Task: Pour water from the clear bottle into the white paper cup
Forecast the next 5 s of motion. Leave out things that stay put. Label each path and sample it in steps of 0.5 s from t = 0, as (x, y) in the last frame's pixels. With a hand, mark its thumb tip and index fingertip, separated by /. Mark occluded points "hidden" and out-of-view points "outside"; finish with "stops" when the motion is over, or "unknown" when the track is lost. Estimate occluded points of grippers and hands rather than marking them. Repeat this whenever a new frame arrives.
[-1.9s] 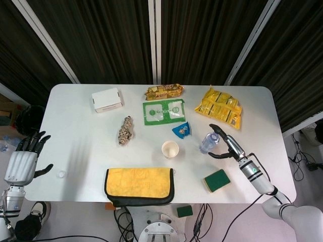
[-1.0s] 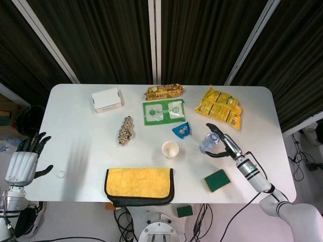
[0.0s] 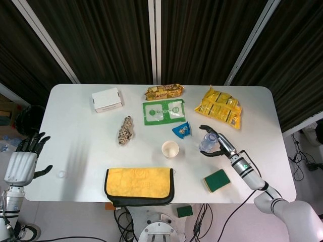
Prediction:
clear plastic bottle: (208, 143) (211, 145) (215, 142) (222, 139) (229, 135) (227, 132) (212, 135) (200, 138) (195, 136) (196, 134) (196, 133)
left robot hand: (52, 165)/(50, 137) (52, 166)/(50, 137) (52, 166)/(50, 137) (53, 167)/(51, 138) (53, 167)/(51, 138) (51, 167)/(48, 139) (51, 170)/(49, 142) (49, 169)/(47, 141) (48, 169)/(46, 140) (47, 168)/(45, 140) (46, 169)/(43, 140)
right robot hand: (200, 151)/(199, 127) (201, 149)/(199, 129) (206, 143)/(203, 131) (214, 140)/(212, 133) (221, 137)/(219, 133) (216, 133)/(218, 130) (202, 138)/(203, 129) (195, 146)/(191, 129) (192, 145)/(185, 128) (192, 144)/(184, 128) (192, 143)/(182, 128)

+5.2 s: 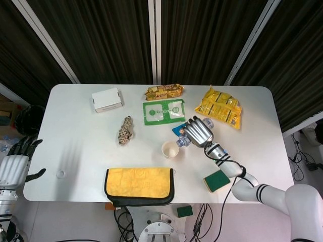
clear plastic bottle: (195, 132) (193, 132) (193, 131) (193, 131) (193, 131) (192, 132) (192, 134) (199, 136) (206, 139) (208, 140) (210, 142)
left robot hand: (45, 169)/(42, 140) (44, 169)/(41, 140) (44, 168)/(41, 140) (44, 168)/(41, 140) (44, 169)/(41, 140) (45, 169)/(42, 140) (46, 169)/(44, 140) (48, 170)/(47, 141) (50, 170)/(49, 142) stops
right robot hand: (191, 142)/(182, 128) (189, 142)/(179, 129) (189, 141)/(178, 128) (189, 141)/(178, 127) (188, 141)/(178, 127) (187, 140)/(180, 126) (184, 139)/(184, 126) (190, 139)/(193, 129) (196, 140)/(198, 135) (197, 141)/(200, 137) (198, 148)/(198, 128)

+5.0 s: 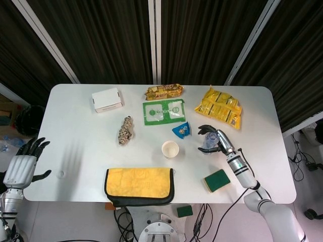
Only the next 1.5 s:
right robot hand: (198, 148)/(198, 128) (202, 151)/(204, 122) (218, 156)/(217, 124) (254, 164)/(257, 132)

